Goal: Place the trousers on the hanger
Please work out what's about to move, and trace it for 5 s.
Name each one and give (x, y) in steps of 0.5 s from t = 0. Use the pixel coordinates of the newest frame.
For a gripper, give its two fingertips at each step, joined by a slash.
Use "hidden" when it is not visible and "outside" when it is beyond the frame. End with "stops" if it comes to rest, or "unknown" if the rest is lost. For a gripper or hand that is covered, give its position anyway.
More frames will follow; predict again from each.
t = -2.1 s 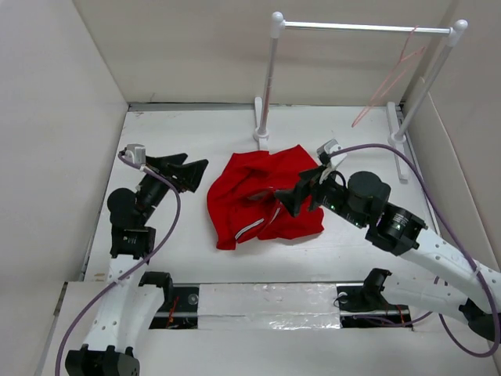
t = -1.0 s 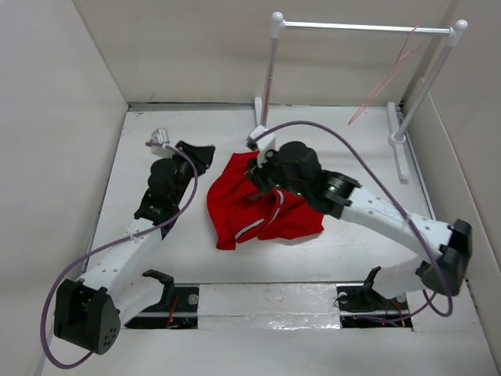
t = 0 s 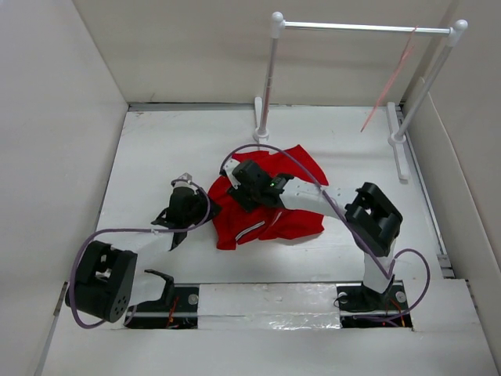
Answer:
red trousers: (265, 196) (257, 197) (282, 212) (297, 206) (286, 204) (286, 205) (284, 206) (278, 209) (276, 206) (291, 197) (304, 192)
robot's left gripper: (212, 211)/(219, 207) (202, 176)/(203, 175) (141, 144)/(142, 142) (158, 122)/(159, 120) (181, 150)/(197, 139) (203, 195)/(216, 186) (217, 186)/(218, 185) (203, 170)/(205, 169) (202, 178)/(203, 177) (207, 164)/(209, 163) (159, 182)/(161, 181)
robot's right gripper: (244, 203)/(252, 194) (269, 176)/(269, 176) (358, 170)/(358, 170) (395, 181)/(395, 181) (368, 158)/(380, 165) (345, 168)/(358, 170) (377, 186)/(394, 202) (380, 190)/(389, 207) (365, 192)/(365, 192) (390, 138)/(390, 138) (400, 144)/(400, 144)

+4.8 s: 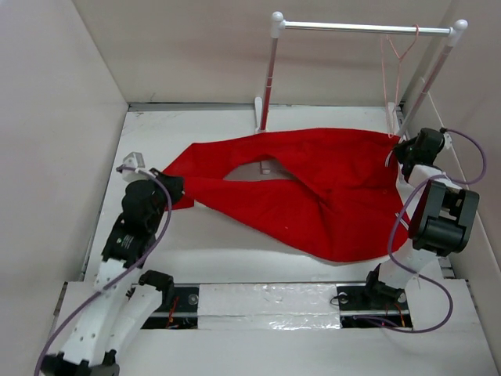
red trousers: (309, 190) (297, 196) (291, 198) (291, 198) (291, 198) (291, 198) (288, 196) (281, 193) stops
robot's left gripper: (179, 178)/(181, 177) (169, 188)/(174, 185) (163, 191)/(172, 185) (178, 173)/(185, 167) (190, 192)/(197, 189) (190, 199)/(192, 197) (179, 175)/(181, 174) (147, 125)/(148, 124) (126, 139)/(136, 135) (199, 146)/(201, 145) (144, 134)/(150, 130)
robot's right gripper: (397, 146)/(397, 146) (392, 135)/(403, 152) (350, 149)/(350, 149) (245, 204)/(250, 201) (242, 222)/(250, 214) (254, 209)/(263, 202) (266, 203)/(276, 197) (265, 202)/(275, 196) (272, 199)/(275, 197) (266, 203)/(269, 201) (183, 256)/(194, 232)

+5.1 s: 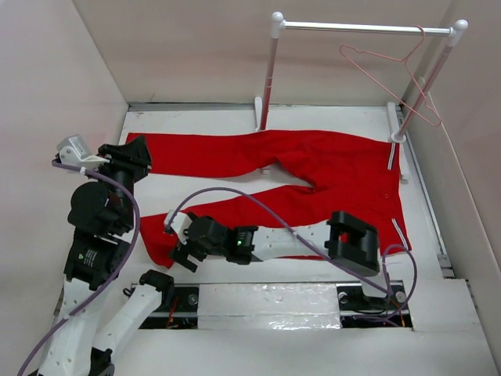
robot's left gripper: (138, 139)/(144, 135) (146, 145)/(153, 141) (193, 154)/(200, 151) (194, 195)/(201, 192) (177, 157)/(179, 156) (170, 158)/(173, 157) (175, 160)/(178, 159) (161, 166)/(168, 162) (170, 182)/(178, 178) (164, 216)/(176, 202) (158, 232)/(170, 217)
robot's right gripper: (179, 257)/(190, 233) (199, 229)/(200, 227) (268, 191)/(269, 191) (275, 213)/(291, 205) (214, 237)/(218, 231) (204, 245)/(210, 236) (209, 229)/(209, 229) (177, 219)/(179, 217) (208, 210)/(209, 210) (249, 205)/(250, 204) (267, 195)/(269, 194)

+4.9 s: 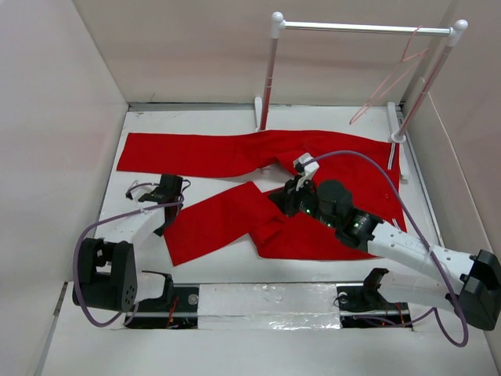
red trousers: (281, 193) (281, 193) (279, 188) (272, 190) (266, 189) (262, 190) stops
robot's left gripper: (158, 228)/(170, 212) (164, 219)/(166, 216) (160, 180)/(162, 178) (113, 177)/(114, 175) (103, 165)/(104, 164) (116, 163)/(125, 157) (224, 142)/(226, 142) (261, 195)/(263, 196) (272, 201)/(277, 203) stops
robot's right gripper: (267, 195)/(268, 194) (268, 195)/(270, 194) (271, 195)/(273, 194) (273, 193)/(274, 192) (274, 191)/(276, 189) (284, 183)/(300, 178) (331, 174)/(331, 174) (367, 180)/(378, 190) (397, 184)/(406, 201) (387, 179)/(392, 189) (387, 172)/(395, 185)

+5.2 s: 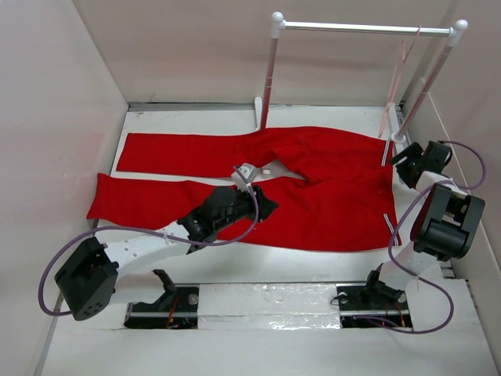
robot's left gripper: (273, 202)/(277, 204) (272, 202)/(277, 205) (272, 203)/(277, 205) (272, 202)/(276, 204) (264, 198)/(269, 199) (260, 196)/(265, 197) (266, 197)/(271, 199) (265, 198)/(270, 200) (266, 199)/(271, 201) (267, 202)/(272, 204) (268, 203)/(273, 204)
robot's right gripper: (389, 161)/(399, 175) (385, 166)/(395, 177) (383, 170)/(389, 175) (386, 165)/(386, 165) (392, 151)/(392, 151) (396, 159)/(402, 166) (400, 182)/(406, 188) (395, 153)/(411, 169) (402, 167)/(417, 186) (383, 176)/(395, 194) (372, 163)/(383, 174)

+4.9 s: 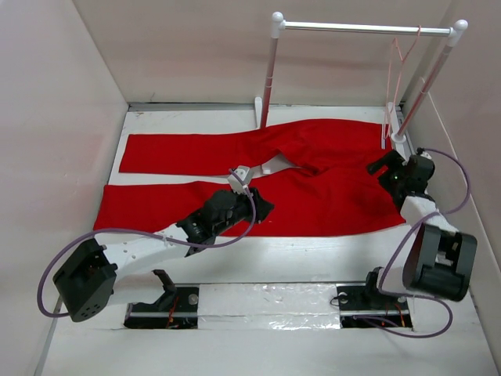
red trousers: (264, 179) (264, 179) (264, 179) (264, 179) (265, 181) (277, 195) (274, 197) (269, 195) (266, 191) stops
robot's left gripper: (268, 203)/(273, 205) (266, 198)/(271, 200) (259, 195)/(264, 197) (250, 189)/(255, 191) (248, 189)/(253, 191) (240, 187)/(246, 187) (191, 206)/(197, 201) (161, 213)/(166, 205) (161, 199)/(166, 190) (154, 186)/(159, 177) (123, 224)/(125, 214)
robot's right gripper: (369, 166)/(383, 180) (397, 195)/(402, 204) (393, 205)/(399, 219) (394, 218)/(400, 232) (400, 210)/(400, 210) (427, 207)/(427, 207) (408, 194)/(408, 194) (368, 183)/(368, 183) (358, 184)/(358, 184) stops

